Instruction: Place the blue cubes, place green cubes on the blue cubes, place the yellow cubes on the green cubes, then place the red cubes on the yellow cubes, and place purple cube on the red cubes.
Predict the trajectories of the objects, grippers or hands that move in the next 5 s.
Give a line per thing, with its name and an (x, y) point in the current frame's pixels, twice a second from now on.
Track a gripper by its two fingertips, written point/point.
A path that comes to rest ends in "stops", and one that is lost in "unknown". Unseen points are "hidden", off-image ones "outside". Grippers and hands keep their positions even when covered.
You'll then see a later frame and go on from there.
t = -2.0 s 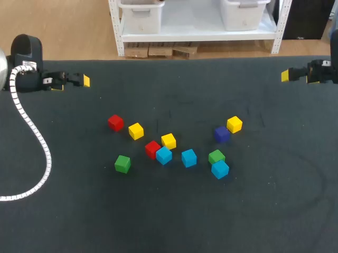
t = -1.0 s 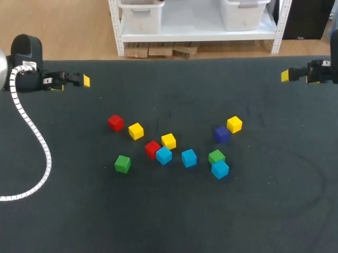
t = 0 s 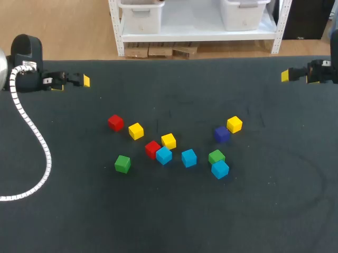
robot's right gripper: (284, 79)/(308, 81) (282, 78)/(306, 77) (264, 67)/(282, 54) (267, 72)/(272, 52) (282, 86)/(270, 64) (281, 83)/(264, 63) (247, 97)/(230, 78) (228, 128)/(210, 107) (206, 156)/(191, 131) (201, 170)/(188, 144) (199, 167)/(186, 145)

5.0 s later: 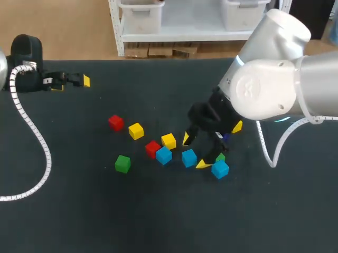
light blue cube: (189, 158) (189, 158) (191, 148) (186, 137) (178, 128) (170, 126) stops
robot's right gripper: (199, 167)/(186, 145) (193, 161)/(187, 153) (194, 152)/(190, 144) (194, 132)/(192, 123) (181, 131)/(179, 123) (170, 130)/(169, 122) (172, 130)/(172, 123) (173, 130)/(172, 122) (175, 136)/(174, 114) (199, 130)/(189, 108) (233, 144)/(216, 122)

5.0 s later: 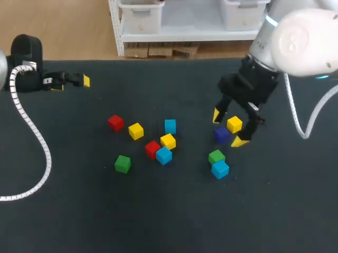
light blue cube: (220, 169) (220, 169) (220, 169) (220, 169) (220, 169) (220, 169) (221, 165) (223, 152) (225, 140) (209, 127) (195, 126)
green cube: (217, 158) (217, 158) (217, 158) (216, 158) (212, 155) (209, 154) (211, 156) stops
robot's right gripper: (233, 144)/(216, 122) (248, 166)/(232, 146) (253, 180)/(237, 160) (247, 183)/(229, 161) (241, 181)/(222, 158) (233, 180)/(216, 160) (228, 175)/(218, 164) (226, 172)/(220, 164) (232, 145)/(227, 137) (214, 128)/(211, 120) (197, 130)/(196, 122)

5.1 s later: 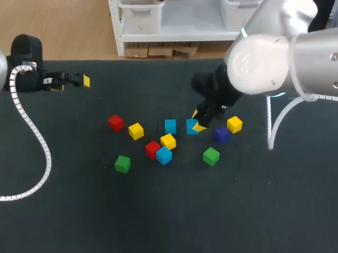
light blue cube: (193, 126) (190, 127) (188, 127) stops
robot's right gripper: (196, 129)/(195, 122) (192, 130)/(192, 122) (191, 129)/(190, 122) (189, 129)/(189, 122) (188, 129)/(188, 122) (189, 129)/(188, 122) (188, 129)/(187, 122) (188, 129)/(188, 121) (189, 130)/(189, 122) (192, 135)/(190, 115) (212, 129)/(208, 110)

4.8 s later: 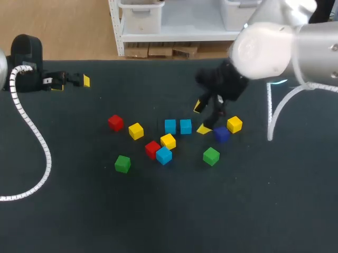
robot's left gripper: (62, 87)/(86, 83) (62, 87)/(86, 83) (62, 87)/(86, 83) (62, 87)/(86, 83) (62, 101)/(87, 103) (59, 113)/(82, 127) (50, 116)/(69, 131) (52, 116)/(70, 132) (106, 125)/(126, 146) (138, 139)/(157, 161) (148, 153)/(167, 174)
robot's right gripper: (201, 132)/(198, 112) (231, 124)/(224, 105) (255, 122)/(241, 103) (259, 118)/(243, 99) stops

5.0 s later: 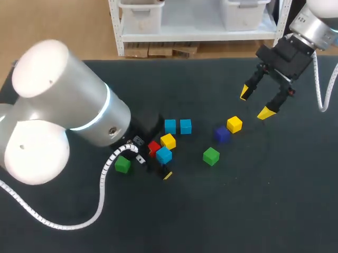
light blue cube: (164, 155) (164, 155) (164, 155) (165, 154) (165, 154) (165, 155) (163, 150) (156, 137) (150, 125) (147, 123) (144, 121)
robot's left gripper: (148, 153)/(167, 174) (153, 156)/(171, 176) (155, 154)/(172, 173) (154, 148)/(168, 169) (160, 142)/(169, 166) (160, 145)/(167, 167) (162, 152)/(164, 161) (157, 141)/(160, 150) (144, 118)/(145, 127) (137, 117)/(136, 125) (141, 116)/(140, 124)

